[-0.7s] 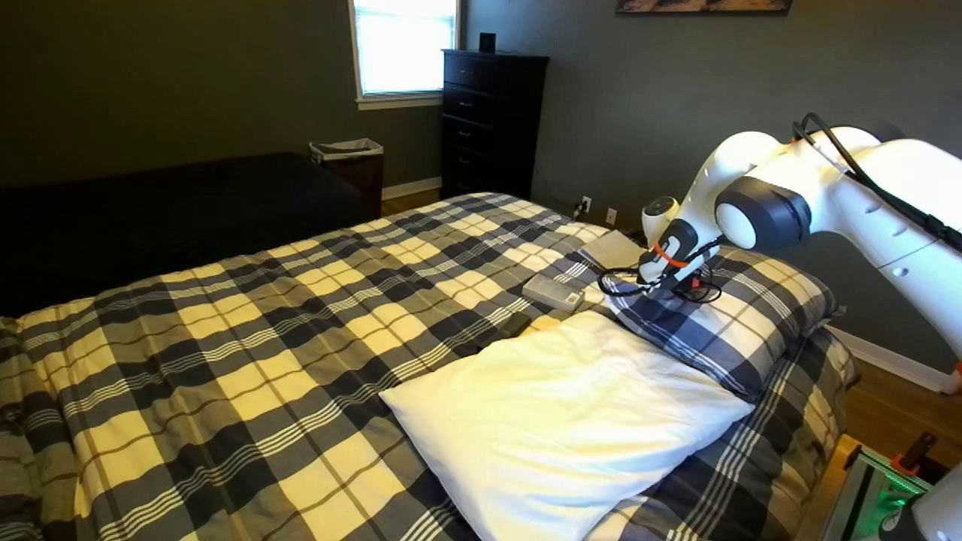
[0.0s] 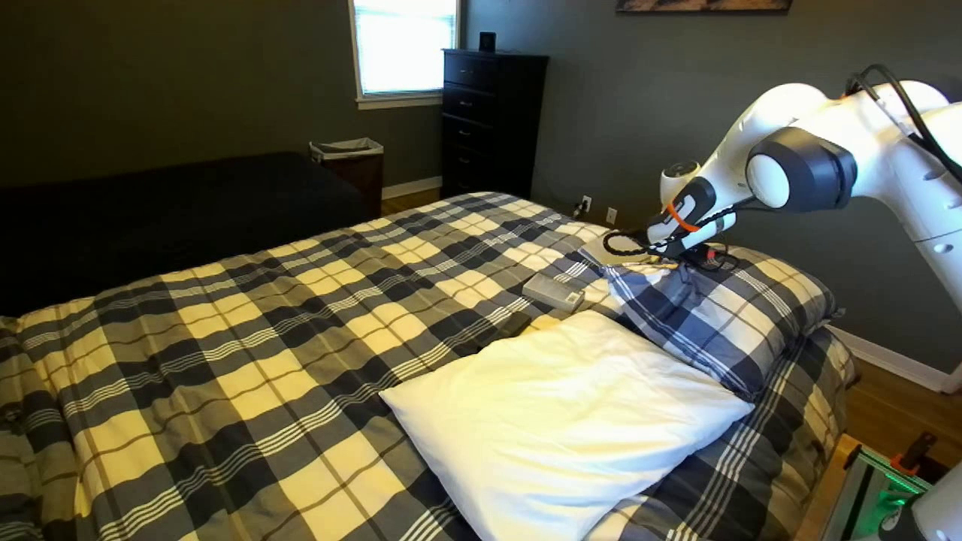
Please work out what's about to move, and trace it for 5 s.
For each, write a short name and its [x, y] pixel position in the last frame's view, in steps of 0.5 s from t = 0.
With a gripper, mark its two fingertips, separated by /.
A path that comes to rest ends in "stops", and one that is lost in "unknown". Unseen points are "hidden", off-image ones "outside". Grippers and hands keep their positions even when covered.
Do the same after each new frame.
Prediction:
plaid pillow: [723, 313] [720, 312] [713, 308] [696, 305] [686, 308] [684, 311] [676, 341] [694, 357] [677, 353] [654, 353] [636, 367]
gripper: [686, 268]/[683, 268] [701, 253]/[698, 253] [704, 237]/[700, 237] [700, 227]/[696, 226] [687, 230]/[683, 229] [688, 231]/[684, 230] [681, 250]/[677, 250] [691, 247]/[687, 247] [684, 238]/[680, 237] [674, 232]/[670, 232] [652, 244]/[648, 244]

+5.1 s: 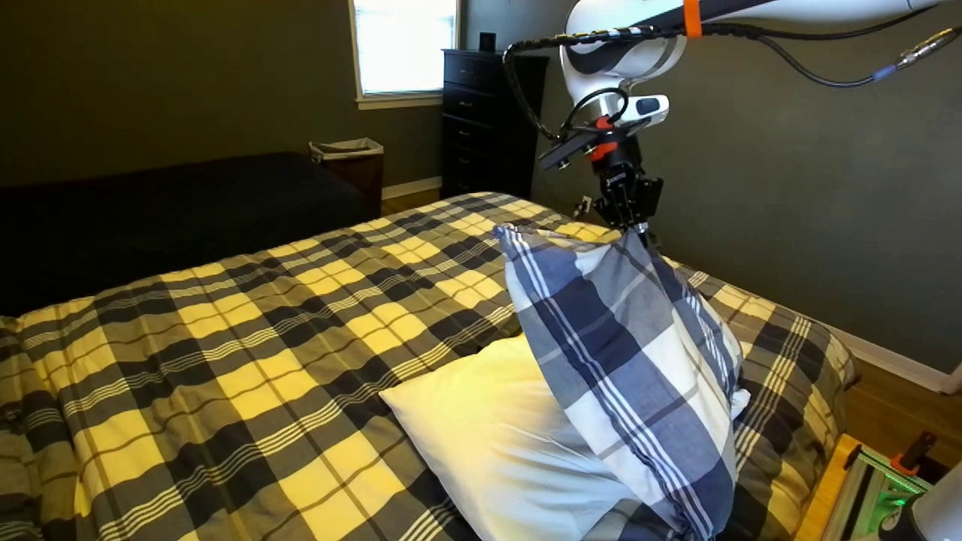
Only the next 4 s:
plaid pillow: [631, 371] [617, 375] [604, 384] [590, 392] [579, 400] stops
gripper: [643, 249]/[639, 250] [621, 253]/[617, 254] [586, 271]/[583, 271] [583, 272]/[566, 269] [612, 233]/[568, 229] [650, 212]/[597, 215] [694, 200]/[636, 206] [746, 195]/[684, 203] [775, 196]/[713, 203]

